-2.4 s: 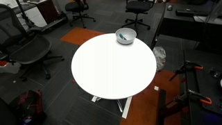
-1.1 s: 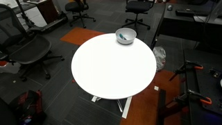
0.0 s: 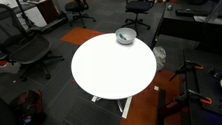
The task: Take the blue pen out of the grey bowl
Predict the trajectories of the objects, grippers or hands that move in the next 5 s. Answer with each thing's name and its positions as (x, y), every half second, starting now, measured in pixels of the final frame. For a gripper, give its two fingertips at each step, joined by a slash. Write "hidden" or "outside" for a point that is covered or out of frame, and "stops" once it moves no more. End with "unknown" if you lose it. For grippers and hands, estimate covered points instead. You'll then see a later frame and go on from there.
blue pen: (124, 38) (124, 38) (124, 38) (124, 38) (124, 38) (124, 38) (124, 38) (124, 38) (124, 38) (125, 37) (125, 30)
gripper: outside (145, 5)/(136, 9) (139, 14)/(130, 19) (134, 20)/(125, 24) (133, 26)/(124, 30) (132, 31)/(123, 34) (130, 32)/(122, 36) (128, 35)/(121, 38) (125, 37)/(123, 38) (124, 36)/(123, 37) (123, 28)/(121, 29)

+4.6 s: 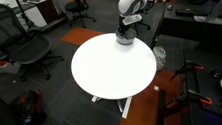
blue pen: (125, 37) (125, 28) (128, 19) (132, 14) (135, 12) (133, 24) (132, 37) (126, 46) (124, 52) (123, 57) (125, 57)
gripper: (124, 35)/(122, 36) (123, 26)/(121, 27) (127, 18)/(125, 19) (130, 10)/(128, 11) (130, 12)/(129, 13) (129, 24)/(128, 26) (128, 37)/(127, 38) (123, 46)/(122, 47) (122, 51)/(121, 53) (121, 54)/(119, 57) (121, 47)/(117, 54)

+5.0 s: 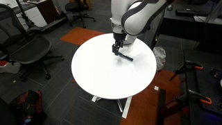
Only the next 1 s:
gripper: (121, 47)/(117, 54) (124, 35)/(118, 44) (131, 23)/(127, 31)

